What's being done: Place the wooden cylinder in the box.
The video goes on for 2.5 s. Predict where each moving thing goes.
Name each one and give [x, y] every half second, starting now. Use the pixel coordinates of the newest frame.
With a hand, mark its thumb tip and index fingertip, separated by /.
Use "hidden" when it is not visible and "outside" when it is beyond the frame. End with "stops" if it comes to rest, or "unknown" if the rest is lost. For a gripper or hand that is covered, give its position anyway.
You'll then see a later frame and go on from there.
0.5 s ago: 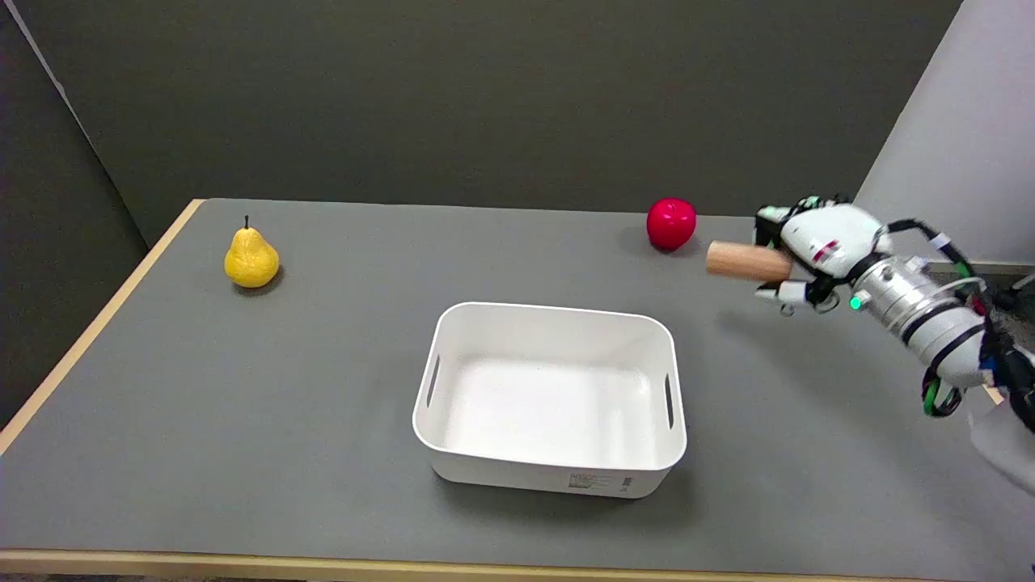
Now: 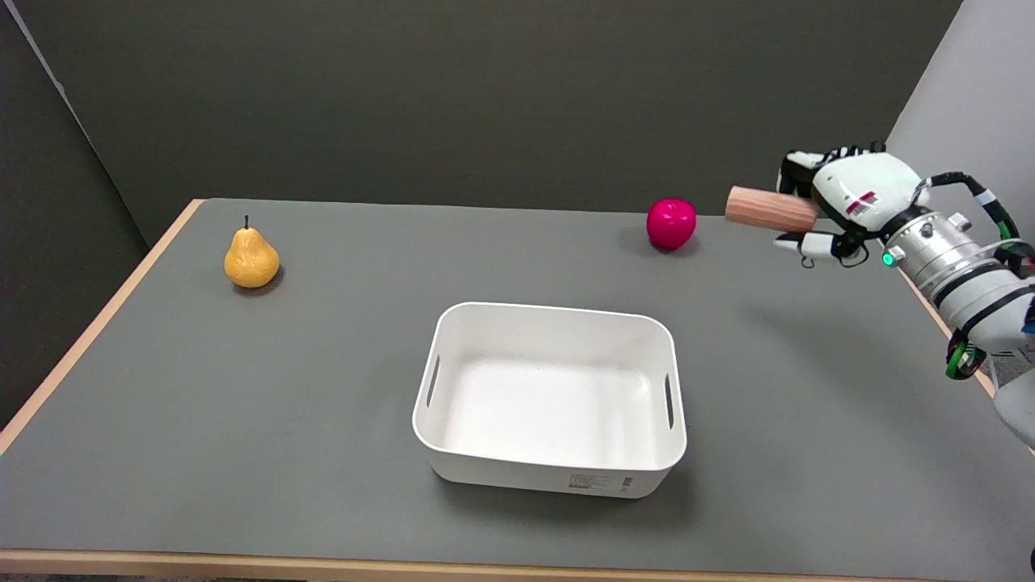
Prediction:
wooden cylinder: [771, 210] [693, 240] [619, 271] [585, 324] [541, 406] [495, 430]
white robot hand: [776, 241]/[784, 186] [697, 277]/[702, 213] [624, 313]/[626, 240] [605, 334]/[596, 260] [630, 338]/[602, 250] [655, 343]/[627, 239]

